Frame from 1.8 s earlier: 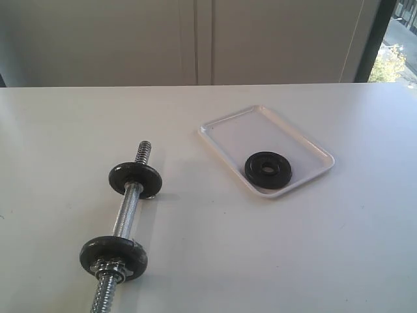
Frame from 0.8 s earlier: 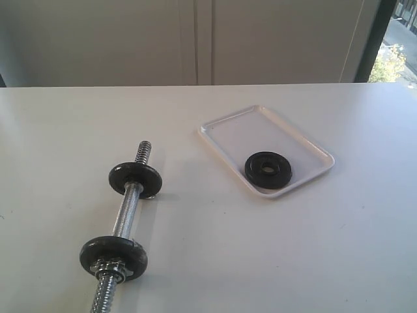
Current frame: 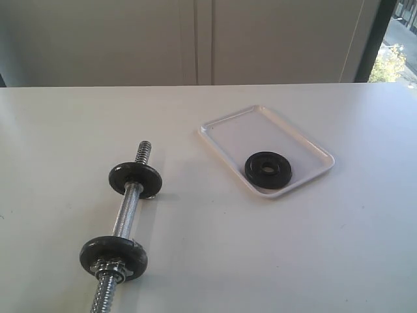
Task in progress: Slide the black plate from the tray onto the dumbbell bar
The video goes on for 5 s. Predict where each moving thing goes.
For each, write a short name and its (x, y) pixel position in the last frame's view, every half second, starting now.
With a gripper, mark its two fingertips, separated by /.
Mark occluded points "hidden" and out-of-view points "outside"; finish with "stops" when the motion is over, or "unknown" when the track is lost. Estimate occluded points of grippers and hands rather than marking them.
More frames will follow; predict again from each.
robot's left gripper: outside outside outside outside outside (26, 184)/(29, 184) (126, 158)/(128, 159) (121, 179)/(134, 180) (102, 188)/(146, 192) (111, 205)/(153, 208) (115, 204)/(156, 206)

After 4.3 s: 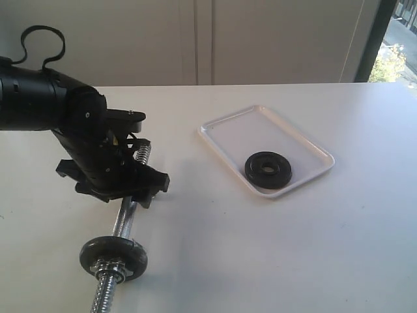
chrome dumbbell bar with plates: (122, 228) (122, 228) (122, 228) (122, 228) (122, 228) (114, 227) (113, 226) (112, 229) (110, 231) stops
robot's left gripper: (108, 200)/(151, 202) (114, 205)/(155, 207) (115, 204)/(156, 206) (115, 210)/(156, 212) (125, 209)/(151, 209) (128, 208)/(148, 209) (122, 205)/(142, 206) (125, 212)/(144, 217) (124, 214)/(142, 220) stops

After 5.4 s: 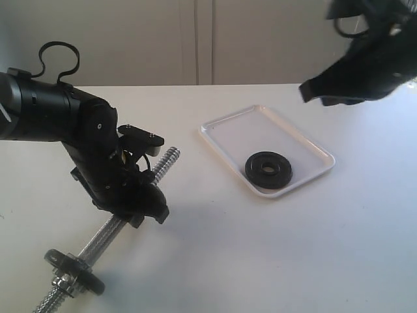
black weight plate: (268, 170) (268, 170) (268, 170) (268, 170) (269, 170) (269, 170) (270, 169) (271, 168) (271, 167) (272, 165) (275, 163)
robot's right gripper: (324, 101)/(324, 101) (267, 165)/(269, 158) (252, 158)/(263, 143) (258, 174)/(279, 136) (256, 175)/(276, 137) (260, 174)/(280, 138) (259, 181)/(279, 146) (259, 188)/(279, 153) (252, 181)/(274, 148) (256, 177)/(282, 148) (258, 176)/(285, 151)

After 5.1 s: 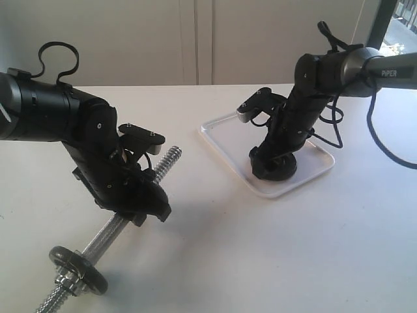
black weight plate: (274, 163) (274, 164) (276, 165) (277, 167) (286, 151) (242, 142) (216, 134) (214, 140) (205, 145) (200, 146) (197, 145)
robot's left gripper: (127, 213)/(145, 220) (128, 213)/(146, 219) (128, 212)/(146, 219) (128, 212)/(146, 219) (130, 210)/(148, 216) (133, 207)/(150, 214) (139, 210)/(155, 219) (143, 214)/(159, 224) stops
robot's right gripper: (257, 177)/(285, 152) (260, 179)/(287, 153) (260, 187)/(288, 162) (264, 187)/(295, 165) (263, 161)/(299, 142) (218, 141)/(254, 133) (195, 128)/(227, 136) (195, 131)/(225, 142) (185, 131)/(211, 150) (182, 130)/(205, 153) (178, 131)/(201, 155)

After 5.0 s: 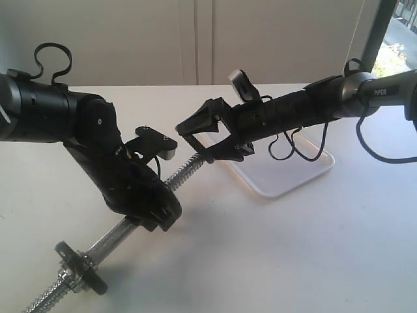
chrome dumbbell bar with plates: (114, 236) (115, 235) (116, 235) (117, 234) (117, 234) (117, 235) (117, 234) (119, 232) (121, 230) stops
black weight plate: (197, 145) (211, 139) (214, 142) (211, 149) (206, 151) (204, 151) (203, 151) (201, 151) (200, 148) (190, 147) (186, 149)
robot's left gripper: (143, 216)/(159, 225) (144, 216)/(160, 225) (145, 215)/(161, 224) (146, 215)/(161, 224) (146, 214)/(162, 223) (147, 213)/(162, 222) (147, 213)/(163, 222) (149, 210)/(165, 218) (152, 206)/(168, 214) (149, 208)/(166, 215) (148, 207)/(165, 214)
robot's right gripper: (178, 131)/(201, 155) (193, 125)/(214, 150) (200, 122)/(221, 149) (190, 134)/(213, 160) (188, 137)/(211, 163) (187, 136)/(209, 164) (186, 135)/(208, 165) (182, 136)/(205, 165) (182, 133)/(205, 162) (167, 133)/(193, 161) (165, 133)/(189, 163)

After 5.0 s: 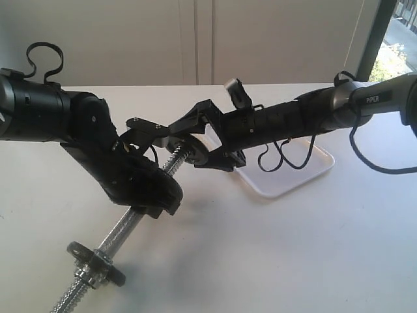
black weight plate: (186, 149) (173, 166) (173, 167) (175, 169) (177, 170) (176, 173) (178, 175) (181, 177) (184, 179) (179, 175) (176, 174)
robot's left gripper: (148, 207)/(165, 214) (154, 198)/(171, 204) (154, 198)/(171, 204) (156, 199)/(173, 205) (156, 198)/(173, 205) (156, 201)/(172, 208) (156, 210)/(173, 216) (156, 208)/(174, 216) (154, 190)/(188, 202) (153, 185)/(187, 197) (164, 189)/(167, 190)
robot's right gripper: (165, 133)/(189, 163) (151, 149)/(174, 180) (151, 150)/(174, 178) (150, 153)/(175, 182) (163, 144)/(186, 176) (196, 133)/(217, 169) (212, 121)/(231, 159) (212, 118)/(230, 156) (212, 116)/(229, 154) (212, 116)/(229, 154) (221, 121)/(221, 122)

